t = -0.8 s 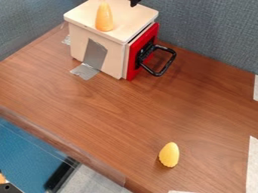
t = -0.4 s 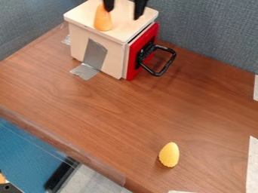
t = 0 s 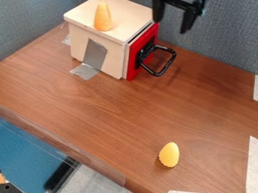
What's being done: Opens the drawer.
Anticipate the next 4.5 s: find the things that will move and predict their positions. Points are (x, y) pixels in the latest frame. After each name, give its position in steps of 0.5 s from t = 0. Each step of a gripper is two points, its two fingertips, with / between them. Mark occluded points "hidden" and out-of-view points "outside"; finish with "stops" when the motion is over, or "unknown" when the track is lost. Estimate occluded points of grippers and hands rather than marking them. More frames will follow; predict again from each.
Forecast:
red-fronted wooden drawer with black handle: (127, 45) (127, 45) (127, 45) (127, 45) (127, 45) (136, 49) (151, 55) (156, 57) stops
black robot gripper: (156, 22)/(183, 33) (157, 42)/(180, 56) (158, 62)/(177, 80) (160, 65)/(168, 76) (159, 68)/(165, 76) (172, 71)/(177, 77) (189, 75)/(195, 82) (195, 78)/(203, 85) (199, 76)/(212, 88) (204, 51)/(230, 68)

